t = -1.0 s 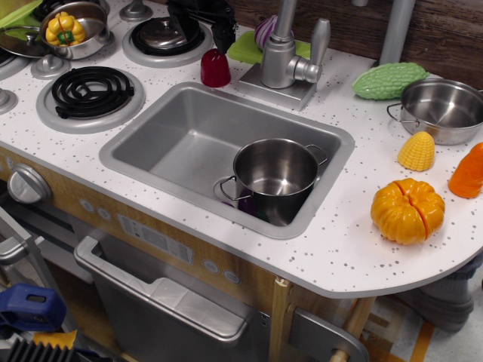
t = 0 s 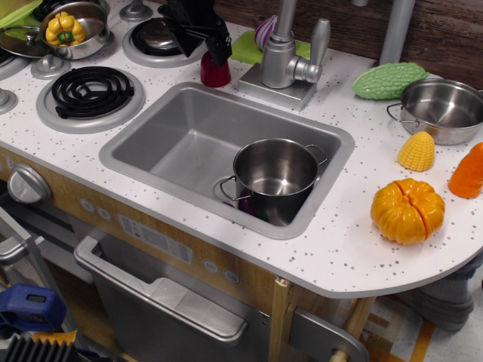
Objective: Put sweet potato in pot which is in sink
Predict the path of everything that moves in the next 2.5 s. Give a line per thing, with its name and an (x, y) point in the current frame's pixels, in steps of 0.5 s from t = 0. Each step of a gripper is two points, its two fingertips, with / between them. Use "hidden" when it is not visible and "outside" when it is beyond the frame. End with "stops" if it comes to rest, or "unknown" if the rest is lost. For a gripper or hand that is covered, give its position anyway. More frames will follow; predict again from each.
dark red sweet potato piece: (215, 69) (215, 69) (214, 69) (215, 64) (248, 54) (268, 85)
black robot gripper: (187, 57)/(220, 65) (194, 69)/(225, 79) (198, 75)/(224, 83) (197, 69)/(227, 79) (228, 60)/(265, 69) (246, 95)/(290, 100)

